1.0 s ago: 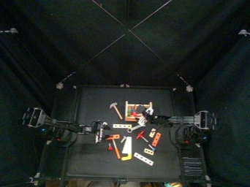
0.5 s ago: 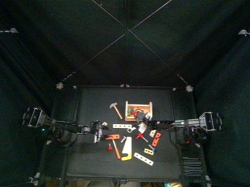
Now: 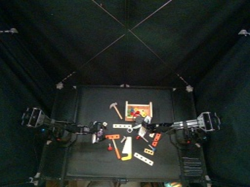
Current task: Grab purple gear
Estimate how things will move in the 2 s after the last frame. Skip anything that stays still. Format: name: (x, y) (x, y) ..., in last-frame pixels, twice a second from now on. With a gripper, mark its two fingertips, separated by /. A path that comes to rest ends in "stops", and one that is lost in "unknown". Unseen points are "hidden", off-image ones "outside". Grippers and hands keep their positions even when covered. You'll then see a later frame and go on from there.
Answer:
robot's left gripper: (109, 130)/(108, 139) (105, 129)/(105, 138) (102, 129)/(100, 137) stops

